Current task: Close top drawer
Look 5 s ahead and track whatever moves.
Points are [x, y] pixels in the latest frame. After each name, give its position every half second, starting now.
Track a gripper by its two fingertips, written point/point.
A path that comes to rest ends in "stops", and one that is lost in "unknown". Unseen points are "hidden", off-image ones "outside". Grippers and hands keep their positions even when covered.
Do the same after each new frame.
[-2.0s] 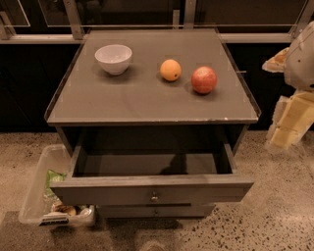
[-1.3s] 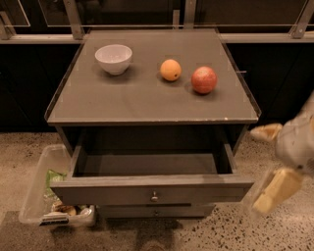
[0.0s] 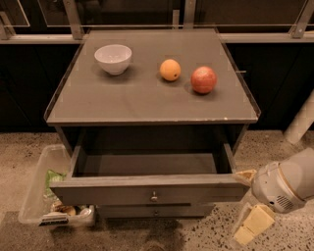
robot gripper with yellow fingers: [233, 176]/[237, 243] [228, 181]/[231, 240] [224, 187]/[224, 238] [220, 192]/[219, 234] [216, 201]/[216, 223] [212, 206]/[213, 213] [210, 200]/[211, 204] [212, 198]/[213, 202] [213, 197]/[215, 202] stops

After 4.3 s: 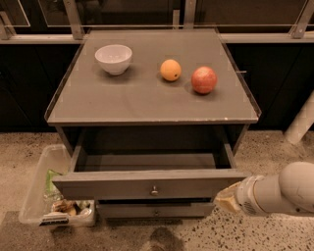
gray drawer with metal knob: [153, 165] [153, 165] [153, 165] [153, 159] [153, 155] [153, 152] [153, 150] [153, 148] stops
robot gripper with yellow fingers: [214, 198]/[215, 202] [214, 197]/[215, 202] [215, 189]/[216, 193] [213, 185]/[215, 189] [212, 180]/[213, 185] [210, 176]/[212, 180] [208, 169]/[210, 174] [207, 167]/[208, 172] [205, 166]/[207, 170] [218, 175]/[219, 179] [230, 183]/[232, 188]

